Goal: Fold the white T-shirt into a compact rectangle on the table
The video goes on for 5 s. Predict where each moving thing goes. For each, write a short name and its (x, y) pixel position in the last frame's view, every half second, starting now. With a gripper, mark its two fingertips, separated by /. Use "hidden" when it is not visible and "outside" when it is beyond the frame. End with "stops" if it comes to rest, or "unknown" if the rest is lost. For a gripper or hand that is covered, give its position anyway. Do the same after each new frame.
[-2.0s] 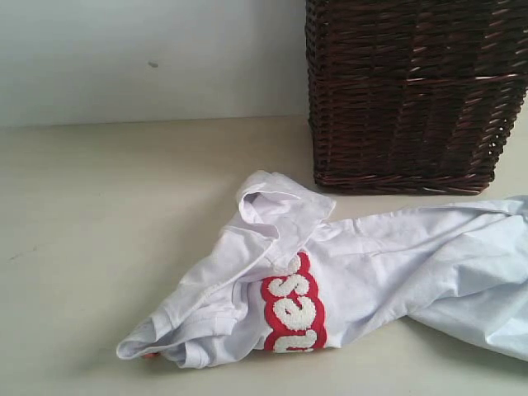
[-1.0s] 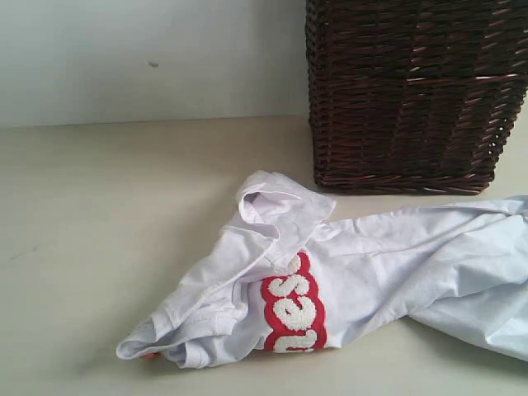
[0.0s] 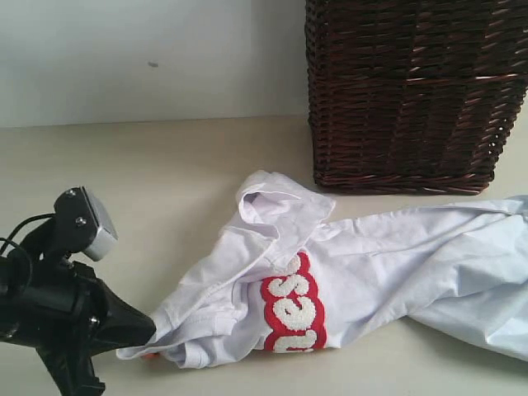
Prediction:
white T-shirt with red lettering: (355, 276) (355, 276) (356, 276) (360, 271) (361, 267) (359, 266) (358, 265) (358, 265) (353, 273) (345, 287) (347, 263)
robot's left gripper: (151, 333)/(152, 333) (164, 316)/(166, 321) (158, 320)/(163, 367) (164, 274)/(166, 279) (199, 208)/(202, 211) (199, 199)/(225, 219) (147, 326)/(171, 352) (234, 288)/(236, 349) (252, 308)/(253, 330) (229, 322)/(228, 325) (242, 175)/(243, 177)

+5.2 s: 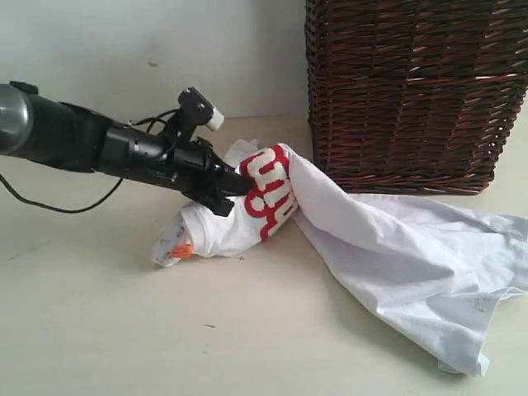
white T-shirt with red lettering: (351, 243) (347, 241) (347, 241) (348, 241) (344, 243) (331, 247) (293, 224) (291, 230) (293, 233) (293, 233) (282, 229)
robot's left gripper: (248, 182)/(253, 187) (235, 110)/(258, 134) (187, 266)/(201, 300) (204, 235)/(226, 257) (194, 187)/(195, 188) (150, 174)/(151, 174) (131, 85)/(133, 84) (129, 138)/(141, 139) (104, 164)/(124, 176) (90, 190)/(113, 193) (115, 169)/(117, 168)

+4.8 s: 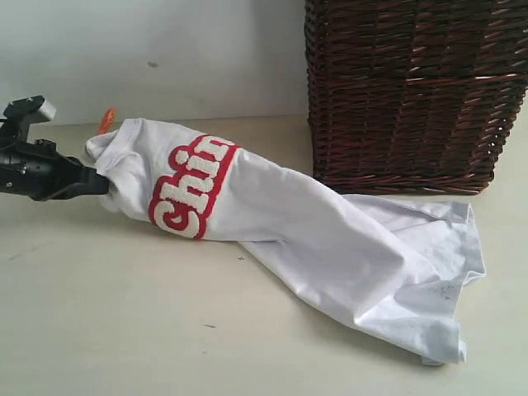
white T-shirt with red lettering: (295, 233) (262, 223) (228, 205) (197, 205) (191, 234) (191, 244) (188, 244) (188, 245) (190, 244) (190, 254) (185, 274)
robot's left gripper: (109, 184)/(111, 184) (92, 94)/(93, 93) (81, 64)/(81, 62) (48, 24)/(49, 22) (21, 226)/(22, 226) (30, 146)/(55, 146) (41, 237)/(50, 262) (98, 256)/(98, 295) (89, 247)/(89, 249) outside (8, 322)/(8, 324)

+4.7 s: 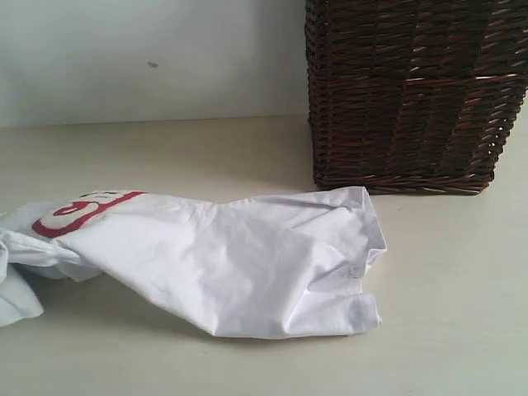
white T-shirt with red lettering: (190, 262) (181, 282) (173, 303) (172, 305) (172, 305) (172, 305) (172, 305) (172, 306) (174, 308) (176, 313) (191, 329)
robot's left gripper: outside (1, 373)/(1, 375) (30, 284)/(40, 310) (167, 263)/(168, 264) (265, 342)/(266, 342) outside (304, 337)/(304, 337) (353, 385)/(353, 386) (297, 335)/(297, 335) (305, 298)/(305, 299) outside

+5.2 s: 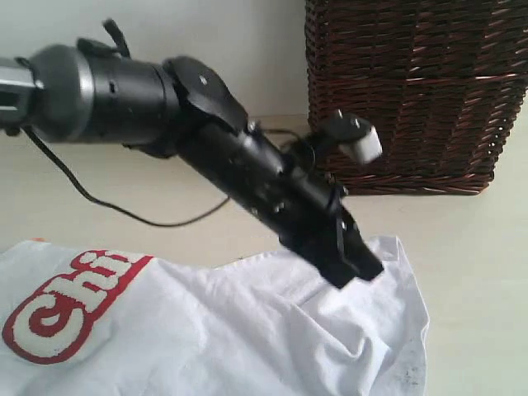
white T-shirt with red lettering: (198, 337) (199, 337) (214, 338) (238, 337) (260, 334) (305, 330) (305, 330) (305, 331) (296, 324) (278, 322) (263, 337)
robot's left gripper: (375, 273)/(376, 274) (329, 284)/(329, 284) (372, 307)/(372, 308) (398, 267)/(398, 268) (318, 331)/(318, 331) (383, 284)/(383, 285) (200, 160)/(202, 163) (163, 215)/(174, 230) (161, 234)/(161, 235) (89, 198)/(90, 199) (29, 321)/(29, 322)

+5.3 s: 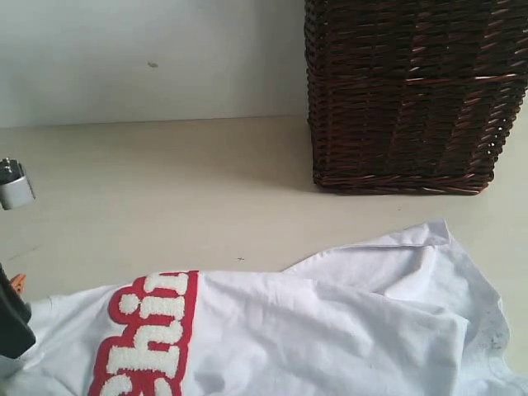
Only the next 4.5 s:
white T-shirt with red lettering: (268, 346) (268, 348) (268, 348) (263, 343) (255, 335) (252, 332) (252, 332) (248, 329) (230, 315) (194, 290)
robot's left gripper: (24, 324)/(26, 349) (28, 252)/(42, 284) (33, 321)/(43, 343) (98, 180)/(99, 181) outside (14, 393)/outside (102, 214)/(98, 251) (163, 232)/(163, 263) (151, 225)/(152, 227) (27, 186)/(45, 193)

